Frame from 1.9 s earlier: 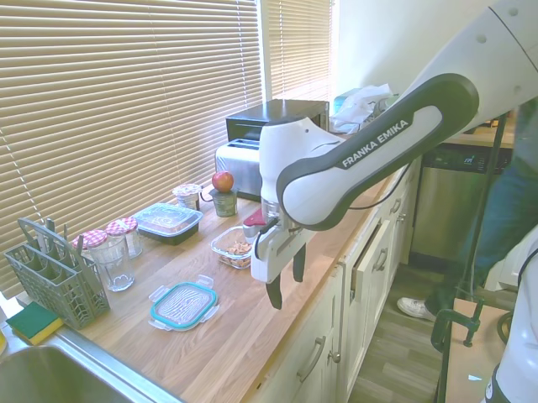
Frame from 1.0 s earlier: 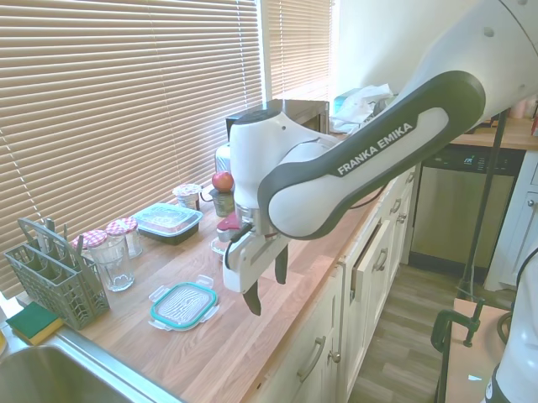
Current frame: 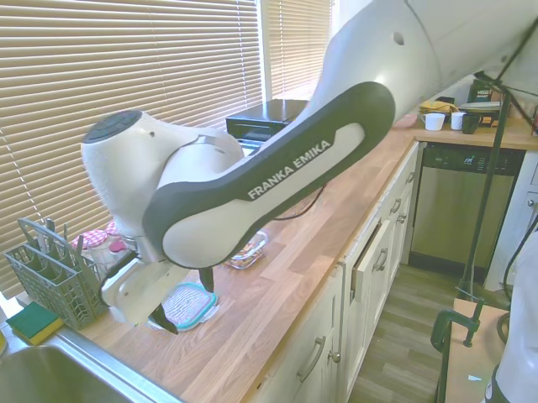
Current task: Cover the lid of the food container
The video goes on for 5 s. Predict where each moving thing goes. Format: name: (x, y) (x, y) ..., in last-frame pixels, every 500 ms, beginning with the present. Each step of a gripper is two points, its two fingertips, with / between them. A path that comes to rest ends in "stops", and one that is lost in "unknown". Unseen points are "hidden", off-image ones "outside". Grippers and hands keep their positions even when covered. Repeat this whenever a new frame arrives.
clear lid with teal rim: (183, 305) (183, 305) (183, 305) (183, 305) (183, 305) (183, 305) (184, 305) (186, 303) (189, 301) (191, 299) (192, 298)
robot gripper: (177, 333)/(211, 292) (150, 340)/(185, 298) (146, 340)/(180, 300) (146, 339)/(179, 300) (149, 338)/(181, 300) (153, 336)/(184, 299) (157, 334)/(187, 297) (161, 329)/(188, 295) (166, 325)/(184, 304) (169, 320)/(180, 307) (168, 312)/(177, 302)

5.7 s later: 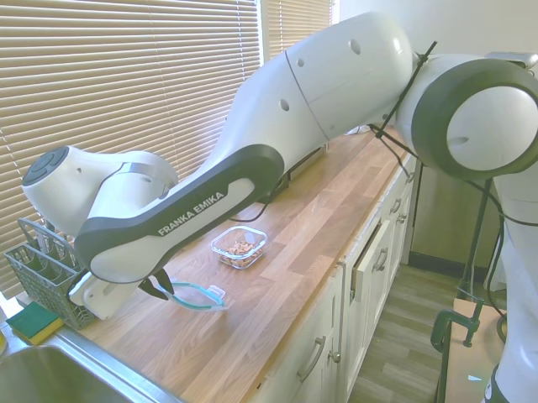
clear lid with teal rim: (193, 296) (193, 282) (196, 263) (201, 247) (206, 243) (211, 238) (217, 234) (226, 231) (235, 231) (238, 234) (239, 237)
robot gripper: (167, 299)/(173, 294) (177, 270)/(184, 266) (186, 242)/(193, 239) (193, 226)/(200, 222) (198, 221)/(204, 217) (205, 215)/(211, 212) (216, 210)/(221, 208) (233, 208)/(238, 205) (248, 208)/(253, 205) (255, 214)/(260, 210) (258, 221)/(263, 218)

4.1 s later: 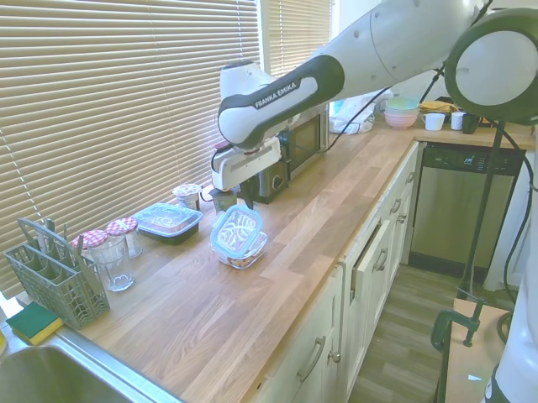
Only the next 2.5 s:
robot gripper: (251, 209)/(256, 206) (256, 215)/(261, 211) (259, 223)/(264, 220) (259, 226)/(265, 222) (257, 227)/(266, 220) (249, 217)/(266, 201)

